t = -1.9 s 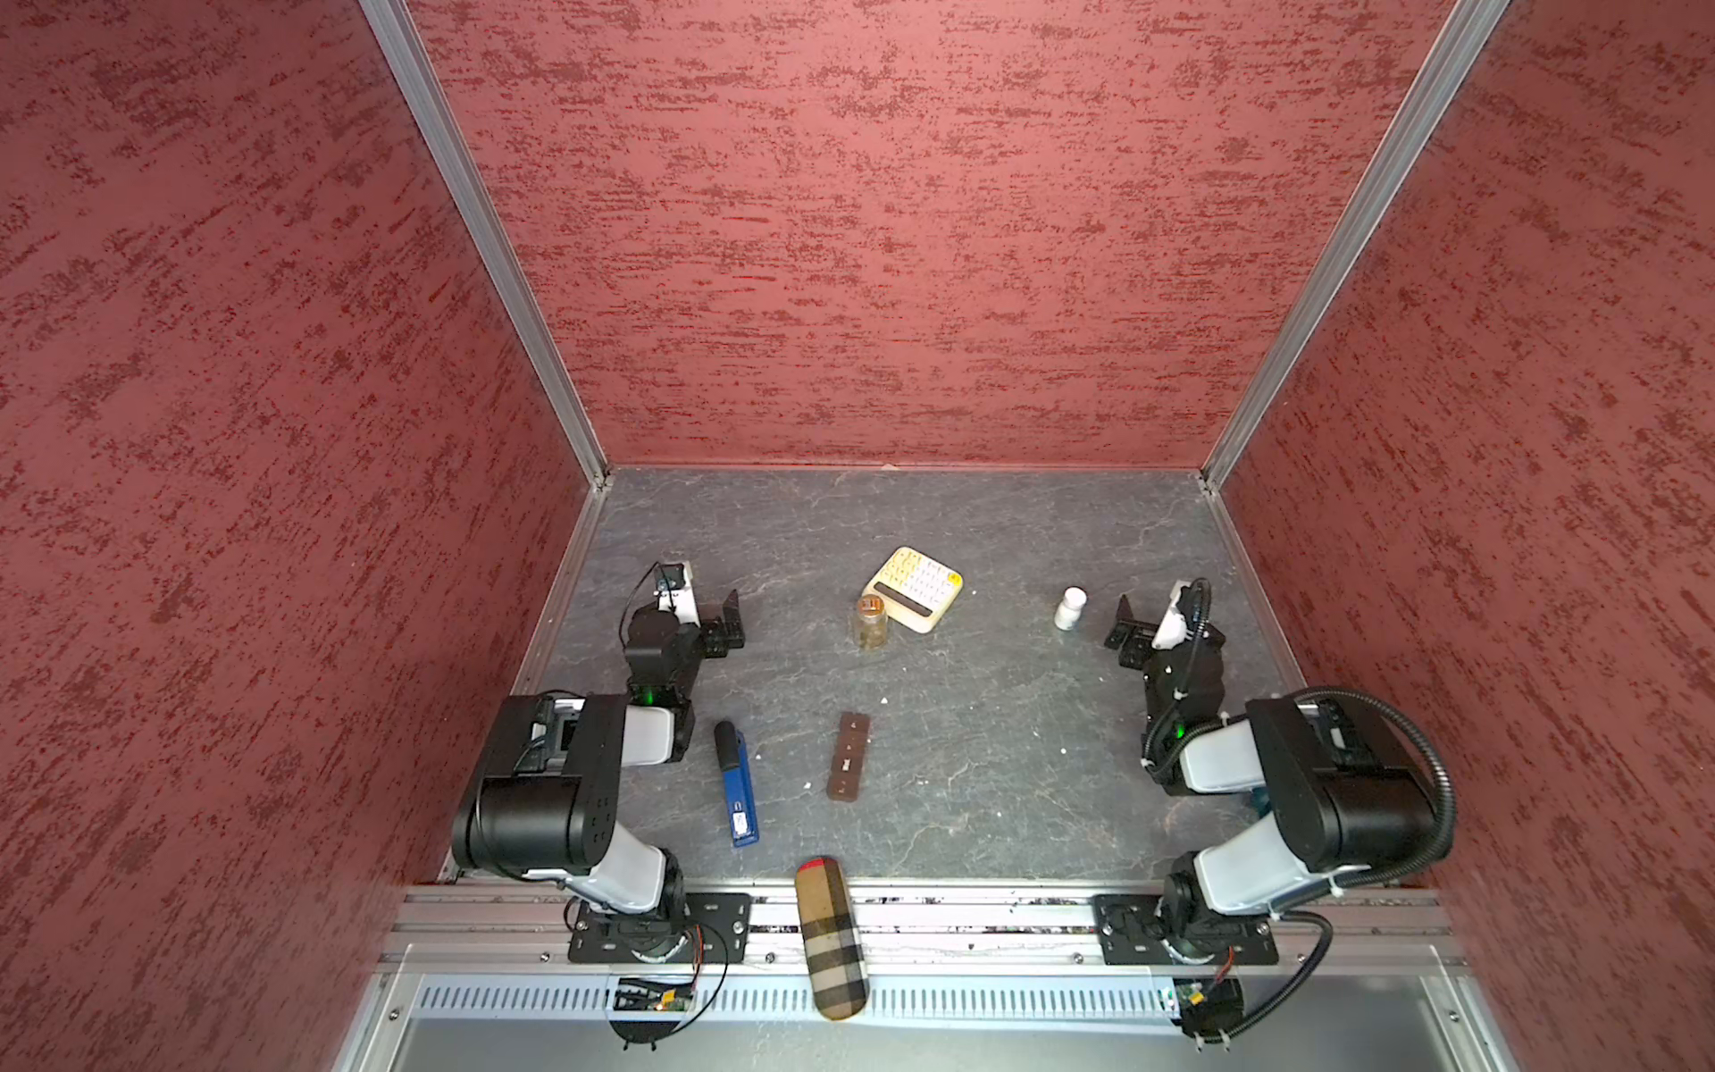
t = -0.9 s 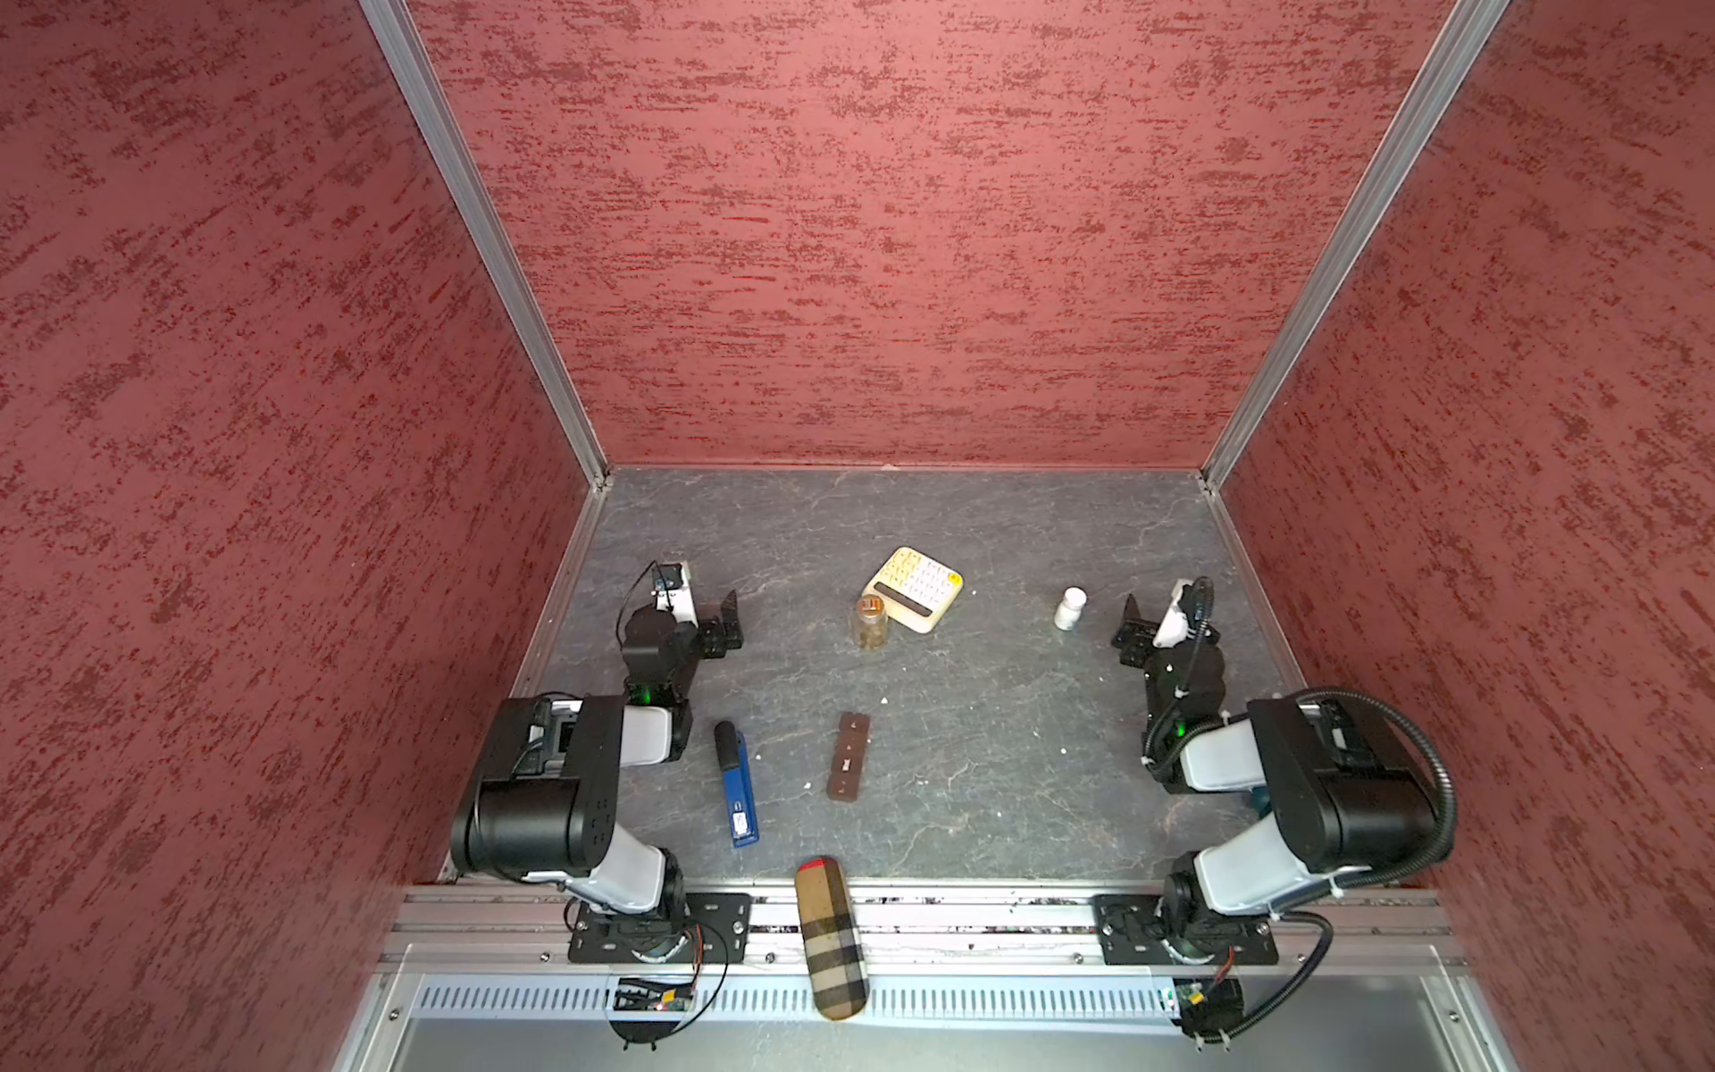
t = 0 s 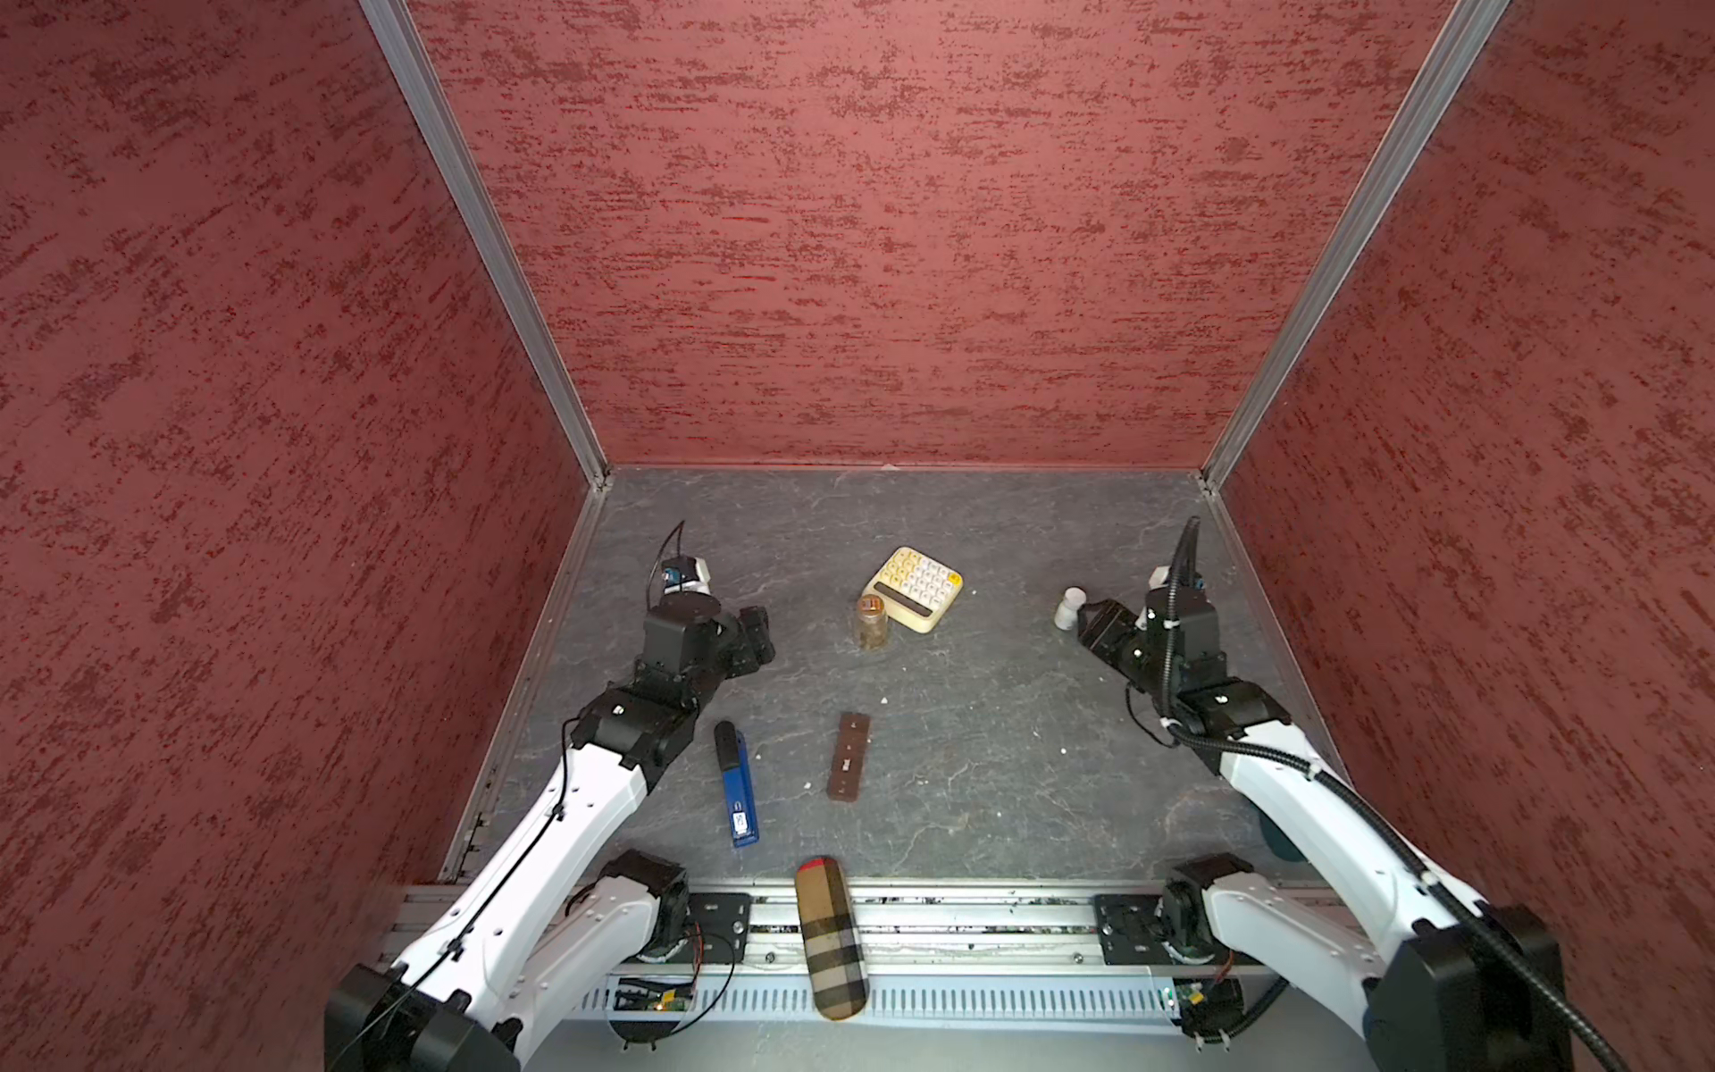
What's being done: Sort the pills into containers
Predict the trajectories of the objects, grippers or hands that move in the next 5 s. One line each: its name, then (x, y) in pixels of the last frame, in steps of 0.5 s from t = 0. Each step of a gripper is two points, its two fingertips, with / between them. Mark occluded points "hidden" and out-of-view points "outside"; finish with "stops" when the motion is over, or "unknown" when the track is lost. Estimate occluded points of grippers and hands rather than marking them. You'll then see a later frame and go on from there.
brown pill organizer: (849, 756) (849, 756) (849, 756) (849, 756) (849, 756) (849, 756) (851, 756) (894, 751) (927, 748) hidden hidden
robot's left gripper: (710, 628)/(765, 615) (745, 703)/(797, 691) (711, 723)/(761, 704) (687, 728)/(739, 704) (689, 728)/(740, 705) (689, 728)/(740, 705) (694, 726)/(746, 703) (734, 715)/(784, 696) (796, 716)/(843, 700) (808, 710)/(854, 695) (863, 708)/(903, 697)
robot's right gripper: (1081, 611)/(1109, 631) (967, 698)/(1002, 712) (846, 738)/(888, 747) (829, 755)/(874, 763) (824, 764)/(867, 768) (830, 767)/(870, 769) (842, 771)/(869, 772) (893, 766)/(920, 766) (927, 769)/(964, 763) (939, 777)/(965, 772) (938, 748)/(964, 741)

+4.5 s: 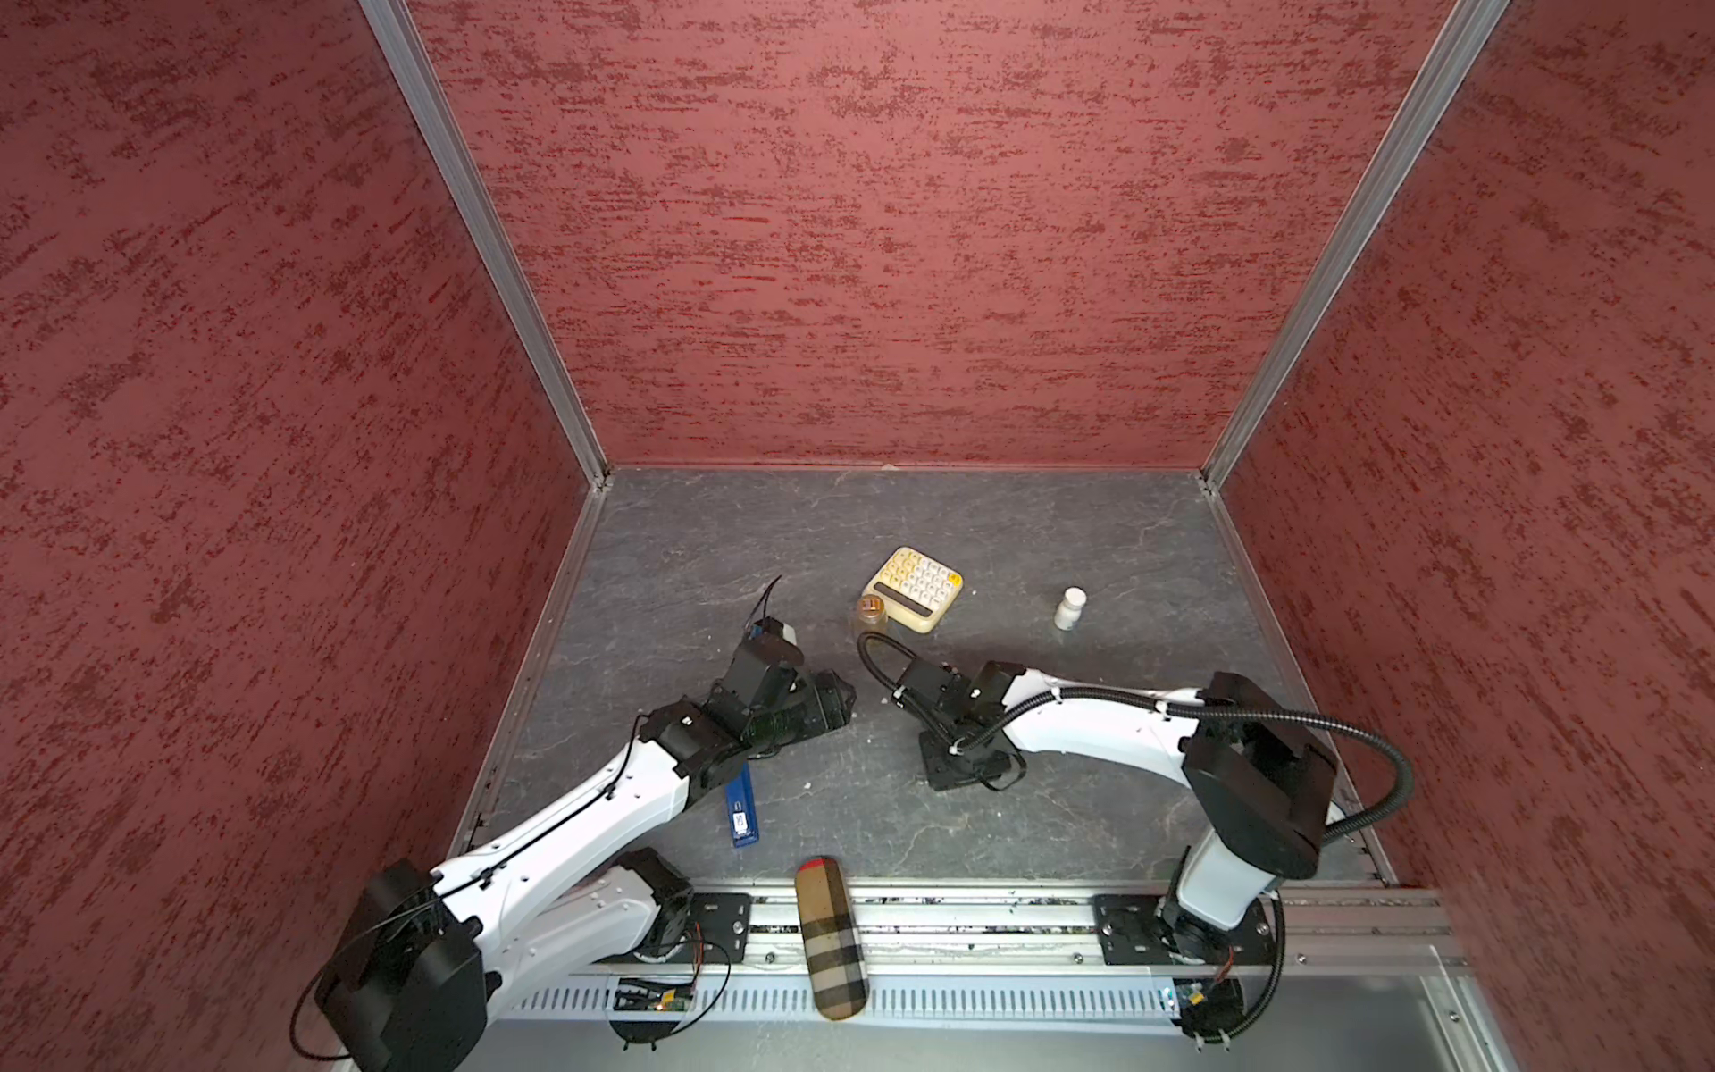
robot's left gripper: (807, 710)/(853, 694) (858, 708)/(899, 697) (906, 688)/(937, 681) (927, 686)/(952, 683) (940, 687)/(954, 685) (944, 686)/(953, 684) stops
robot's right gripper: (939, 777)/(965, 772) (939, 752)/(965, 745) (940, 719)/(966, 713) (937, 718)/(962, 713) (935, 720)/(959, 714) (936, 718)/(961, 712) (936, 718)/(961, 712) (937, 718)/(962, 712) (937, 715)/(963, 708) (936, 713)/(966, 705) (942, 702)/(980, 696)

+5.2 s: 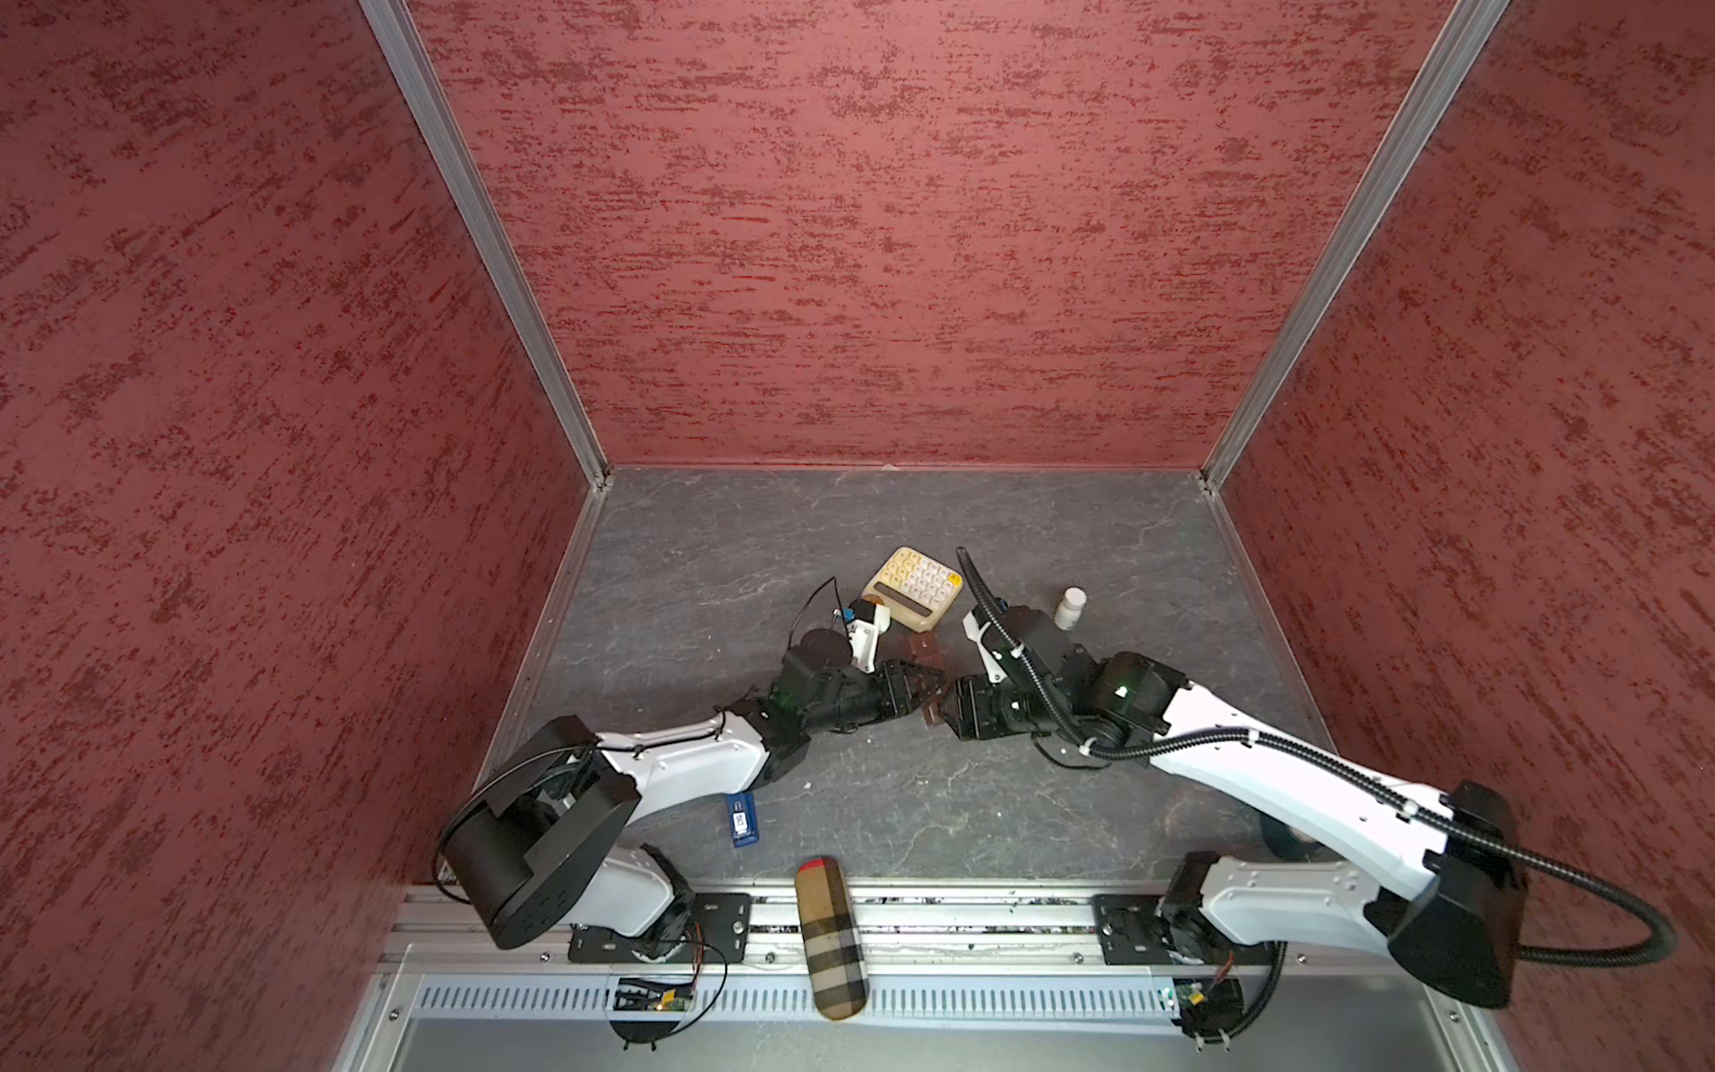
brown pill organizer: (930, 678) (928, 678) (927, 678) (927, 678) (941, 673) (962, 694) (967, 716) (970, 718) (974, 718) (962, 718) (959, 718)
robot's left gripper: (933, 681)/(942, 678) (934, 684)/(943, 681) (935, 682)/(944, 679) (935, 686)/(944, 683) (944, 681)/(953, 678) (968, 703)/(979, 700) (969, 721)/(979, 718) (964, 725)/(983, 720) (956, 723)/(985, 716) (939, 724)/(978, 717) (927, 737)/(963, 734)
robot's right gripper: (940, 708)/(977, 703) (923, 713)/(956, 708) (906, 719)/(930, 716) (902, 727)/(925, 725) (923, 707)/(957, 703) (980, 673)/(1021, 673) stops

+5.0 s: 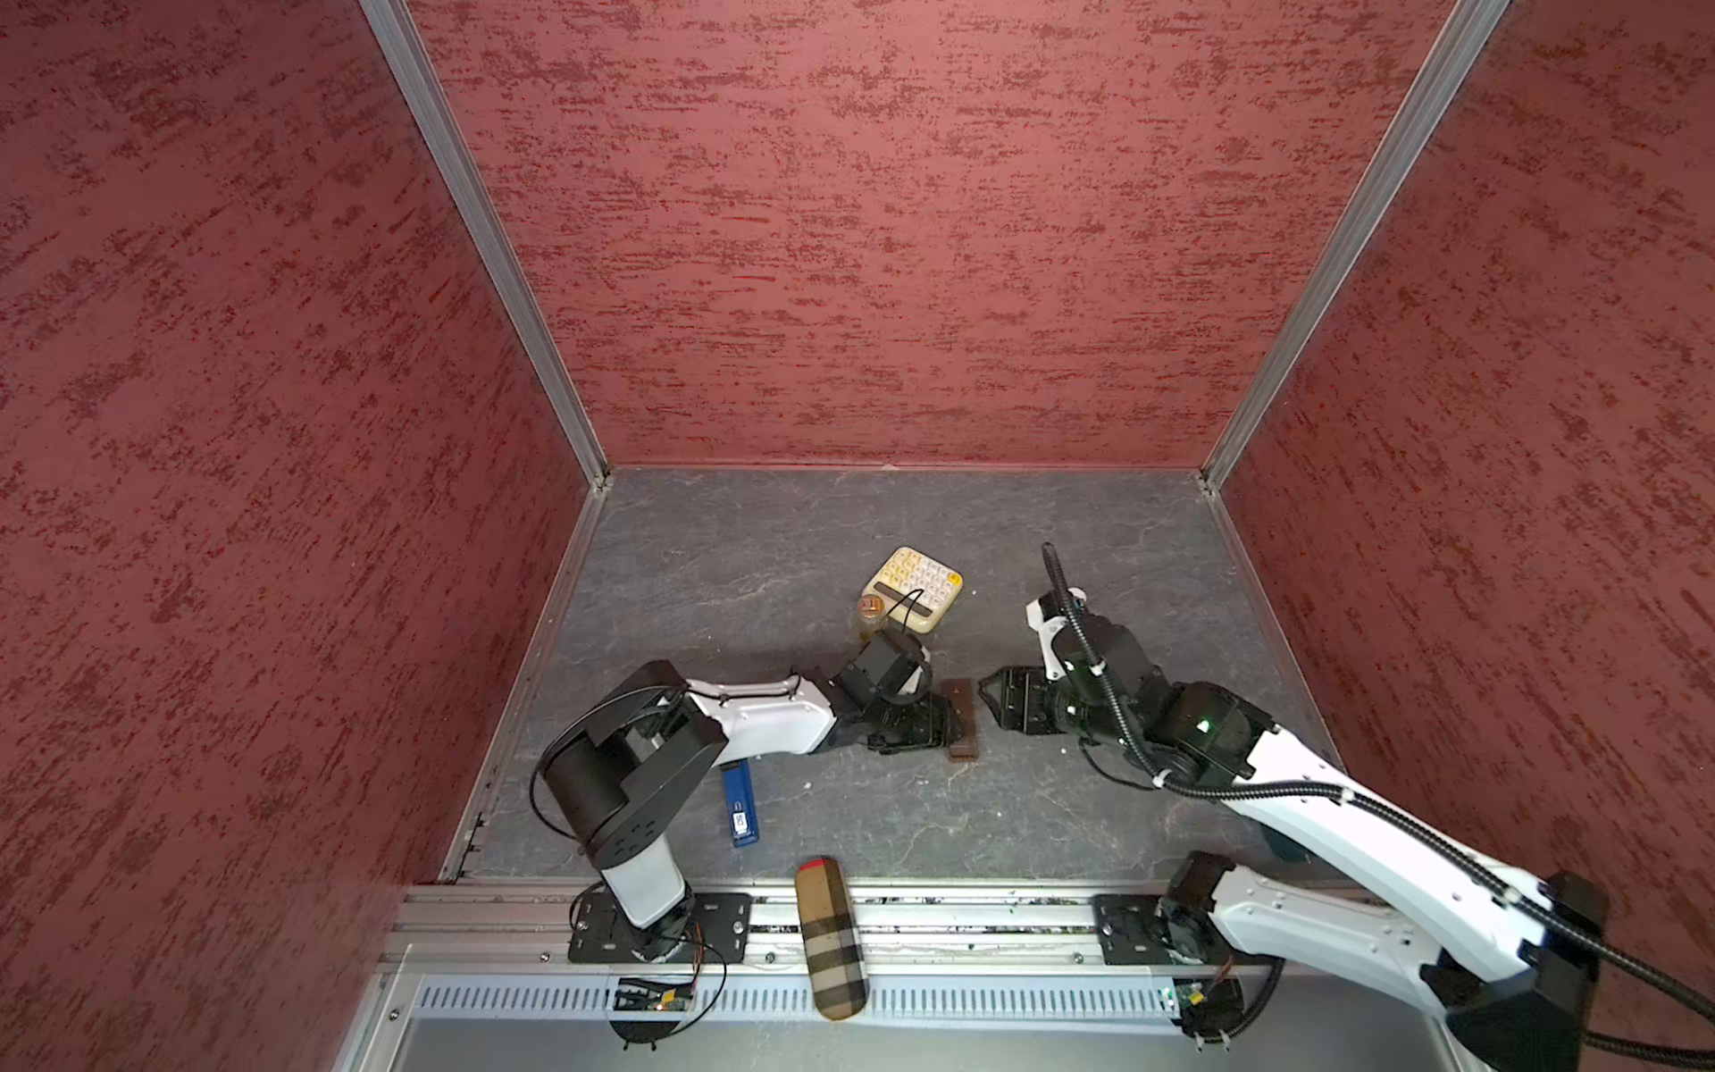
robot's left gripper: (927, 737)/(963, 734) (916, 747)/(939, 745) (915, 744)/(937, 743) (912, 726)/(952, 724) (877, 660)/(916, 657) (802, 614)/(843, 604) (758, 642)/(801, 622) (744, 655)/(786, 632) stops
robot's right gripper: (982, 687)/(1026, 686) (981, 692)/(1026, 692) (983, 699)/(1027, 699) (984, 691)/(1029, 691) (972, 636)/(1017, 637) (938, 600)/(981, 600) (877, 606)/(919, 603) (839, 608)/(882, 601) (851, 599)/(893, 592) (864, 605)/(896, 600) (865, 605)/(890, 602)

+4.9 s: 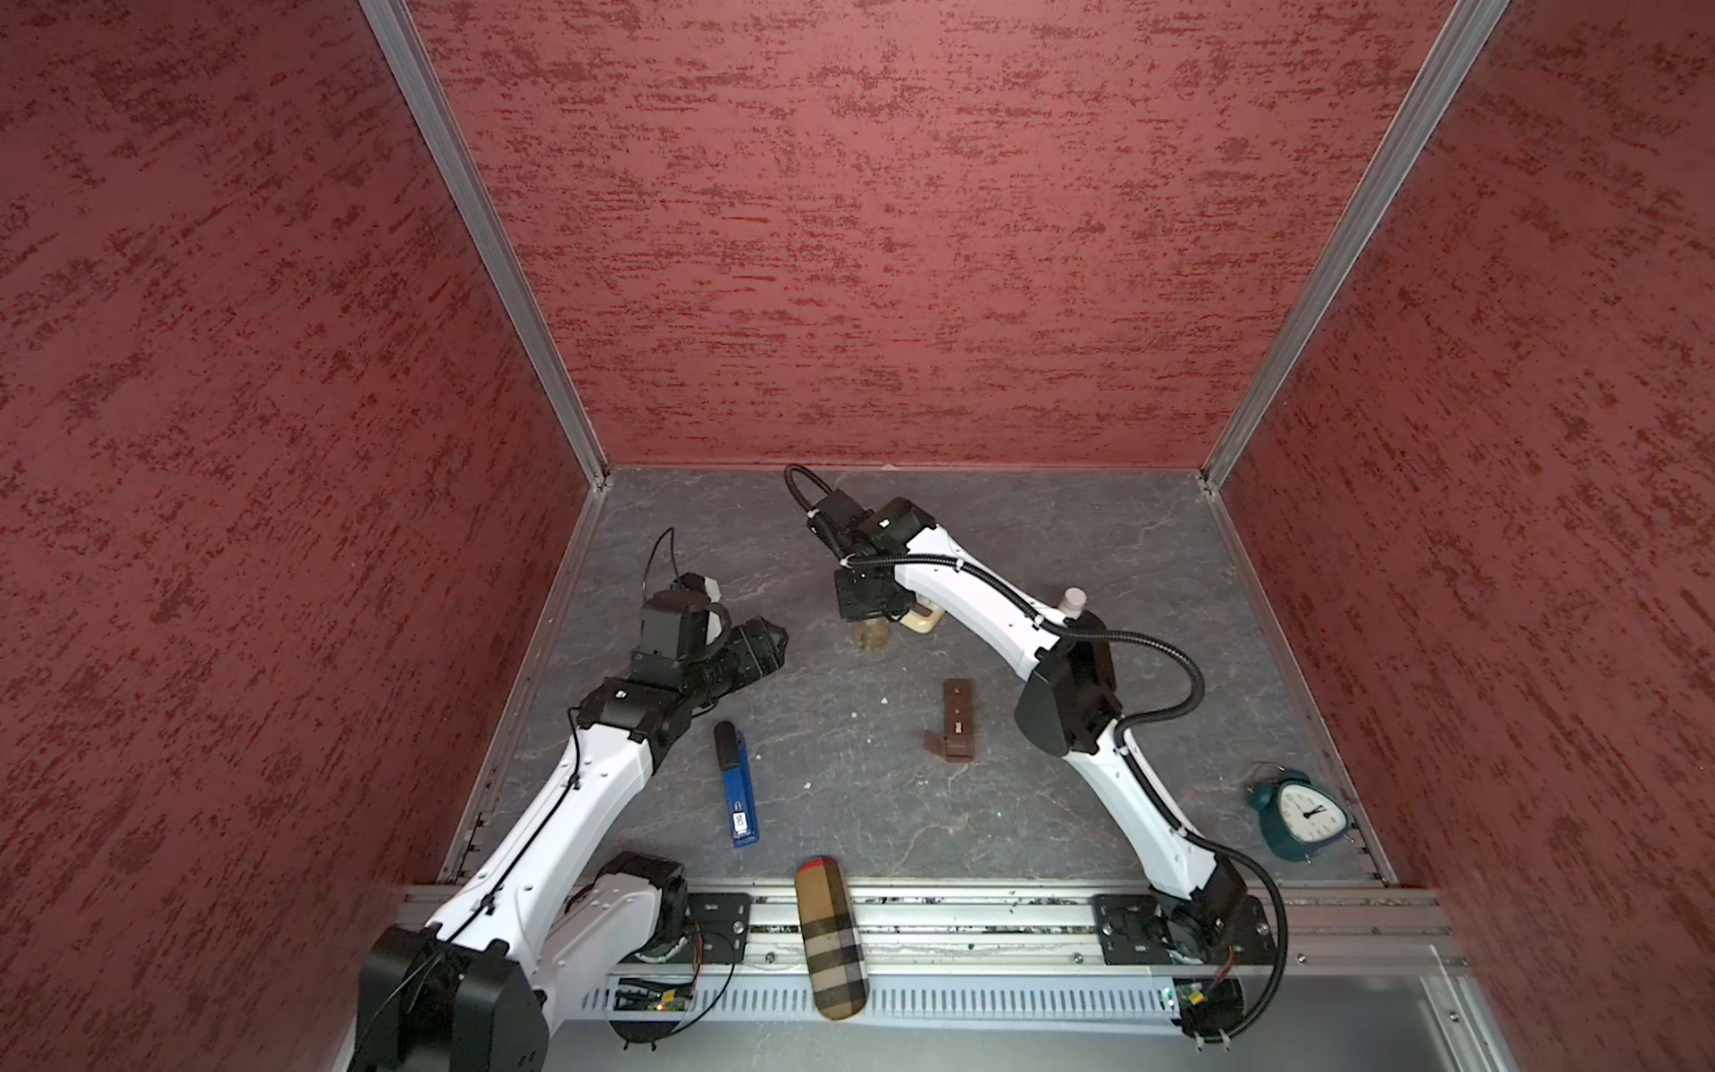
clear amber pill bottle: (871, 622) (871, 611) (909, 629) (947, 647) (964, 657) (967, 661) (970, 662) (971, 661) (974, 653) (978, 620) (981, 600)
robot's left gripper: (740, 657)/(784, 636) (754, 642)/(796, 627) (842, 611)/(891, 639) (925, 638)/(962, 703) (955, 643)/(980, 705) (961, 652)/(980, 705) (964, 658)/(980, 706) (965, 659)/(978, 699) (969, 646)/(984, 683) (956, 595)/(975, 623) (961, 587)/(981, 613)
robot's right gripper: (866, 606)/(890, 602) (866, 590)/(892, 587) (939, 591)/(965, 593) (988, 637)/(1010, 643) (990, 646)/(1010, 653) (990, 648)/(1009, 656) (995, 653)/(1013, 662) (996, 653)/(1014, 661) (991, 643)/(1022, 659) (1019, 572)/(1052, 603) (1004, 570)/(1030, 598)

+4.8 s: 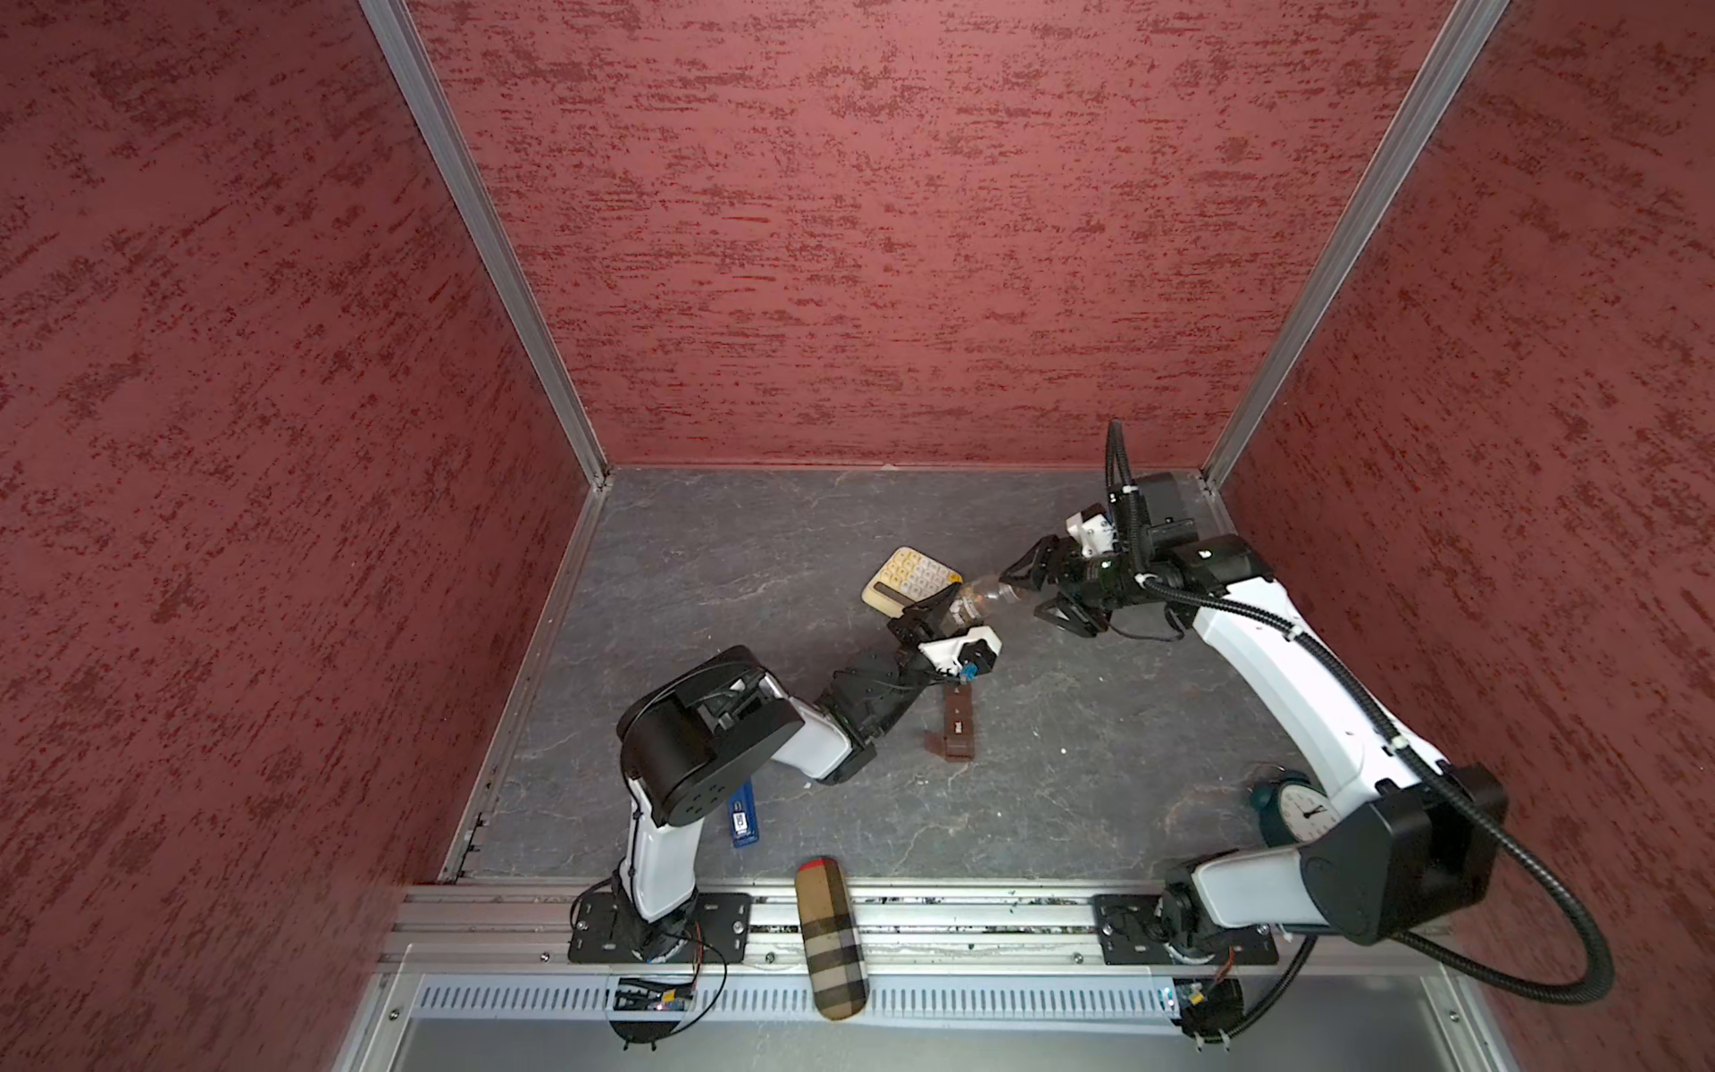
clear amber pill bottle: (981, 600) (982, 600) (983, 601) (983, 607) (979, 630) (976, 646) (977, 630) (981, 608) stops
robot's left gripper: (960, 586)/(980, 612) (962, 587)/(981, 613) (964, 588)/(984, 615) (965, 593)/(985, 620) (963, 614)/(977, 650) (966, 637)/(973, 676) (955, 630)/(967, 666) (948, 595)/(967, 624) stops
robot's right gripper: (1005, 577)/(1036, 608) (1005, 571)/(1024, 592) (1003, 573)/(1022, 594) (1005, 582)/(1021, 599) (1002, 615)/(1019, 622) (1006, 643)/(1023, 641) (1014, 613)/(1052, 616) (1026, 564)/(1057, 593) (1008, 565)/(1033, 593) (1003, 578)/(1023, 600) (1001, 590)/(1017, 603)

